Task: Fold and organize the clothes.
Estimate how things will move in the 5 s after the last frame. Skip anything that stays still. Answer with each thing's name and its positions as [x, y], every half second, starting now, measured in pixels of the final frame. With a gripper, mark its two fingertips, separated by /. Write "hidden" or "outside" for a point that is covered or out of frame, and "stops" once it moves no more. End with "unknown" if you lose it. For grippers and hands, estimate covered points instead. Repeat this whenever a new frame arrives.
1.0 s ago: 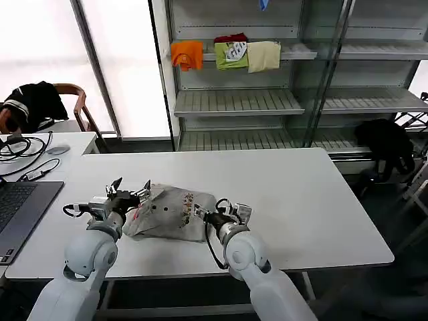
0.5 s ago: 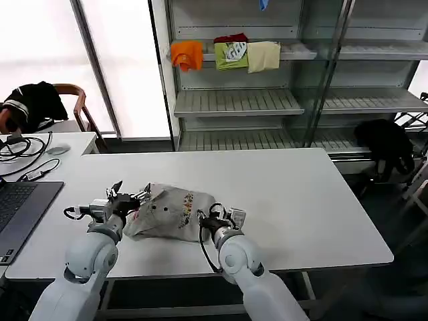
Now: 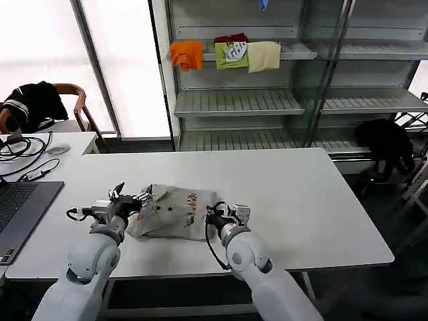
folded gray polo shirt: [174, 213] [196, 208] [207, 205] stops
robot's left gripper: [126, 182]/[150, 183] [130, 183]/[153, 185] [132, 186]/[155, 188] [131, 190]/[154, 191] [127, 193]/[151, 194] [129, 195]/[152, 196] [130, 195]/[154, 195] [134, 190]/[158, 189] [129, 189]/[154, 188] [124, 188]/[150, 187] [123, 189]/[148, 188]
robot's right gripper: [209, 205]/[209, 205] [231, 197]/[231, 197] [235, 194]/[254, 192] [226, 178]/[247, 174] [209, 184]/[230, 181] [220, 190]/[240, 190] [235, 183]/[256, 183] [275, 170]/[299, 169] [306, 172]/[332, 171] [308, 178]/[334, 178] [307, 181]/[334, 181]

